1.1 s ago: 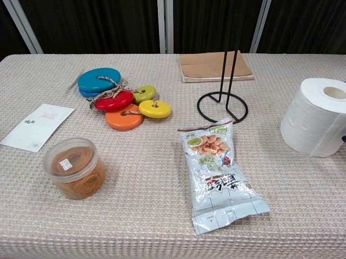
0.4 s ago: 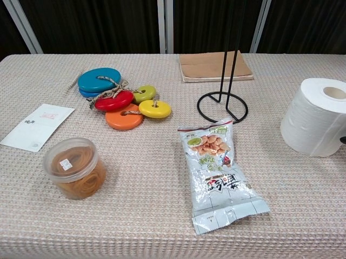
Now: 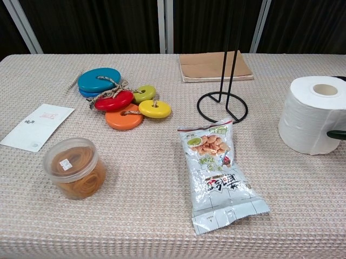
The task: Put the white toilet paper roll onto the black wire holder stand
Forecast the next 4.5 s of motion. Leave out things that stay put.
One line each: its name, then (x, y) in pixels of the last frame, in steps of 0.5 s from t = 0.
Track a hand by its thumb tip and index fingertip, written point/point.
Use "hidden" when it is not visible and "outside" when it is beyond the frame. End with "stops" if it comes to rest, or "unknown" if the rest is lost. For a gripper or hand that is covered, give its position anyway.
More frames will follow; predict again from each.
white toilet paper roll: (315, 115) (314, 114) (330, 47) hidden hidden (244, 7) (245, 22) (235, 55) (228, 89) (230, 89)
five-fingered robot hand: (328, 134)/(331, 78) (324, 127)/(327, 77) outside outside outside outside (250, 30)/(258, 0) (245, 53)/(253, 11) (254, 56)/(259, 6) outside

